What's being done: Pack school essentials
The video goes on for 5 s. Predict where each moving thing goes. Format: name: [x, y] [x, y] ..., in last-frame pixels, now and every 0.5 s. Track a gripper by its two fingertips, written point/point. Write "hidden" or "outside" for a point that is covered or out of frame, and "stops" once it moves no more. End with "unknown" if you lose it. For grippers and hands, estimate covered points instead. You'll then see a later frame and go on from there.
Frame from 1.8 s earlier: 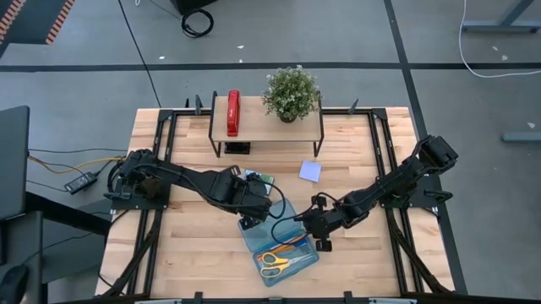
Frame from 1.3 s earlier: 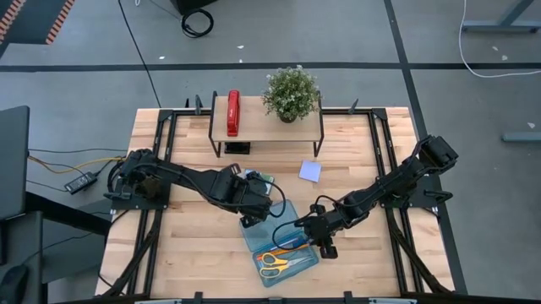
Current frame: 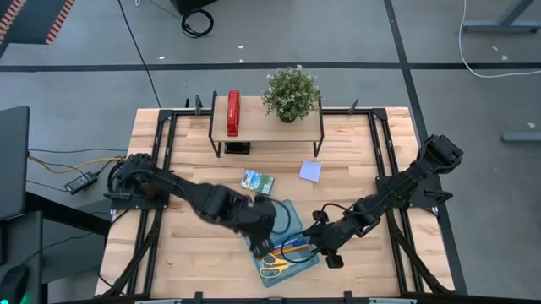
blue plastic pencil case: [278, 243] [278, 243] [276, 243] [274, 242] [268, 232] [266, 226] [265, 225] [265, 225] [265, 225] [265, 225] [261, 223]
yellow-handled scissors: [281, 264] [281, 264] [280, 264] [278, 264] [271, 253] [267, 246] [266, 245] [266, 245] [265, 245] [265, 245] [260, 244]
orange pencil with red eraser: [282, 252] [282, 252] [281, 250] [279, 249] [271, 239] [265, 232] [264, 232] stops
blue and white pen: [288, 244] [288, 244] [286, 243] [284, 242] [276, 232] [271, 224] stops
green and blue crayon box: [257, 182] [257, 182] [257, 182] [257, 182] [252, 175] [249, 170] stops
robot's left gripper: [265, 230]/[266, 232] [245, 256]/[246, 258] [248, 239]/[250, 240] [250, 235]/[251, 236] [249, 225]/[251, 227] [248, 218]/[250, 221] [236, 216]/[239, 219] [224, 214]/[227, 216] [224, 212]/[227, 215] stops
robot's right gripper: [311, 252]/[309, 244] [318, 271]/[314, 262] [313, 282]/[308, 272] [313, 287]/[308, 277] [292, 265]/[291, 256] [298, 243]/[297, 234] [285, 222]/[283, 213] [285, 227]/[281, 217] [284, 221]/[282, 214] [284, 222]/[283, 218] [282, 223]/[281, 221]

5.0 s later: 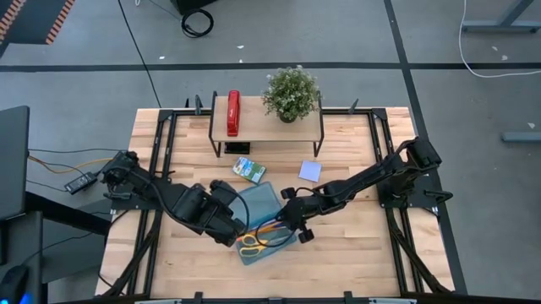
orange pencil with red eraser: [260, 231] [262, 230] [264, 234] [266, 238] [267, 238] [268, 239] [269, 240] [268, 237] stops
robot's right gripper: [282, 223]/[281, 221] [284, 224]/[284, 222] [290, 237]/[290, 233] [286, 238]/[287, 229] [285, 243]/[285, 233] [285, 243]/[284, 234] [286, 243]/[286, 240] [283, 241]/[283, 239] [278, 241]/[278, 238] [276, 241]/[277, 237] [280, 243]/[280, 234]

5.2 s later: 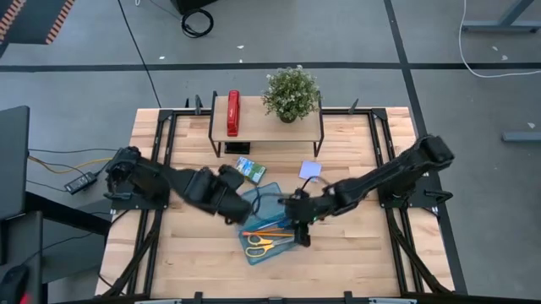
green and blue crayon box: [249, 170] [249, 170] [249, 170] [249, 170] [250, 170] [252, 170] [254, 170] [256, 169] [261, 167] [267, 171] [268, 182]
robot's left gripper: [229, 192]/[234, 196] [228, 172]/[233, 182] [218, 179]/[226, 181] [220, 171]/[225, 167] [227, 171]/[231, 167] [237, 171]/[243, 168] [241, 169]/[247, 166] [242, 169]/[243, 169] [251, 167]/[251, 167] [266, 169]/[266, 169] [260, 175]/[261, 175]
robot's right gripper: [283, 229]/[284, 220] [319, 183]/[324, 175] [324, 171]/[330, 163] [322, 167]/[329, 160] [322, 156]/[330, 149] [322, 158]/[329, 152] [322, 159]/[329, 153] stops

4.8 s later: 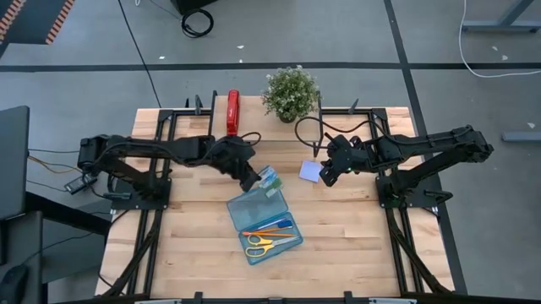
green and blue crayon box: [269, 181] [267, 185] [272, 204] [273, 223] [265, 235] [264, 241] stops
robot's left gripper: [261, 179]/[261, 179] [259, 184]/[259, 184] [264, 218]/[264, 218] [276, 212]/[276, 213] [264, 229]/[262, 233] [269, 223]/[265, 233] [248, 241]/[245, 251] [251, 246]/[250, 250] [265, 240]/[264, 242] [265, 215]/[265, 216] [251, 193]/[251, 193]
robot's right gripper: [322, 163]/[329, 156] [322, 163]/[329, 156] [330, 178]/[337, 170] [340, 193]/[346, 185] [341, 194]/[347, 186] [341, 194]/[347, 186] [339, 190]/[345, 181] [339, 190]/[345, 182] [339, 191]/[346, 183] [320, 195]/[326, 190] [318, 170]/[327, 166]

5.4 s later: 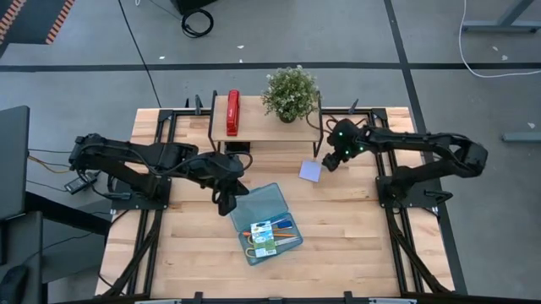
lavender sticky note pad: [310, 171] [310, 171] [310, 171] [310, 172] [307, 181] [302, 197] [296, 217] [290, 227] [287, 231] stops
robot's left gripper: [248, 192]/[248, 193] [248, 193]/[248, 194] [248, 192]/[249, 193] [248, 192]/[249, 192] [248, 192]/[248, 192] [249, 187]/[249, 187] [249, 182]/[250, 183] [249, 182]/[250, 183] [237, 176]/[238, 177] [235, 158]/[238, 161] [241, 181]/[244, 185]
robot's right gripper: [322, 164]/[329, 159] [316, 173]/[321, 166] [317, 172]/[320, 167] [320, 171]/[320, 171] [322, 167]/[322, 167] [320, 192]/[320, 192] [311, 218]/[311, 218] [303, 223]/[303, 223] [298, 225]/[300, 222] [298, 225]/[300, 221] [309, 246]/[309, 241]

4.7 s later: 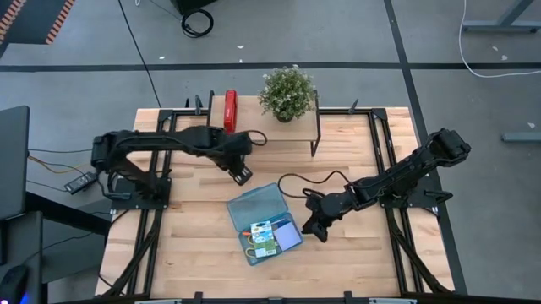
blue plastic pencil case: [265, 224] [265, 224] [265, 224] [265, 224] [266, 225] [269, 228] [269, 220] stops
yellow-handled scissors: [267, 245] [267, 245] [267, 245] [267, 245] [268, 247] [270, 251] [272, 243] [273, 240] [275, 239] [276, 237] [275, 241]
orange pencil with red eraser: [268, 234] [268, 234] [268, 234] [268, 234] [269, 235] [272, 237] [273, 230] [274, 227] [276, 226] [278, 225] [276, 230]
blue and white pen: [275, 225] [275, 225] [275, 225] [275, 225] [276, 226] [278, 230] [279, 222] [279, 220] [281, 219] [283, 217] [281, 223]
green and blue crayon box: [263, 239] [263, 239] [263, 239] [263, 239] [264, 241] [267, 245] [268, 237] [270, 234] [272, 234] [274, 233] [272, 238]
robot's left gripper: [238, 166]/[241, 170] [243, 187]/[246, 191] [243, 192]/[246, 199] [249, 192]/[252, 199] [251, 194]/[253, 199] [254, 195]/[254, 196] [255, 187]/[256, 188] [257, 185]/[257, 186] [257, 185]/[257, 186] [263, 186]/[263, 187] [263, 191]/[264, 193]
robot's right gripper: [301, 233]/[303, 228] [313, 251]/[313, 247] [314, 252]/[314, 247] [314, 252]/[314, 247] [312, 250]/[312, 245] [308, 246]/[308, 241] [308, 260]/[307, 254] [289, 264]/[288, 258] [290, 254]/[290, 248] [288, 247]/[289, 240] [282, 247]/[283, 241]

